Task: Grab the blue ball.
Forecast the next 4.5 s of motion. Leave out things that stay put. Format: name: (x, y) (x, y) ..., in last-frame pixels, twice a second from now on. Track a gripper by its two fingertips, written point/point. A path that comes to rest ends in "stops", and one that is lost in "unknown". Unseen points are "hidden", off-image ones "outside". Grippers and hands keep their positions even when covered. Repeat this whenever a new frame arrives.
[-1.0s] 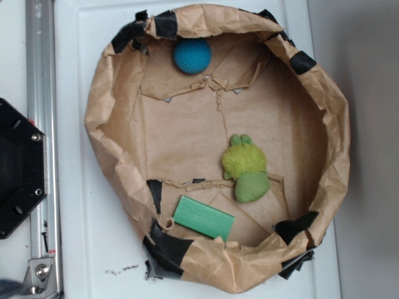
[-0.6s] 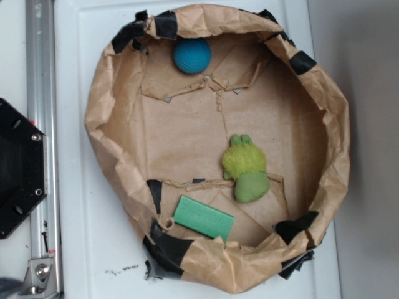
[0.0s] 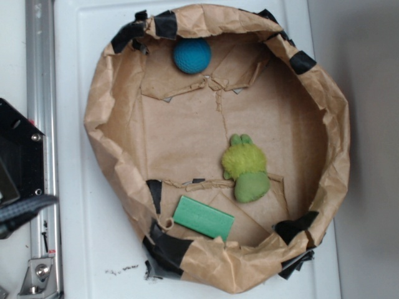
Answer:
black robot gripper: outside outside outside (187, 125)/(187, 65) (208, 108)/(208, 52) (188, 90)/(188, 36) (187, 76)/(189, 32) (189, 72)/(196, 38) (186, 75)/(192, 41) (231, 112)/(237, 72)

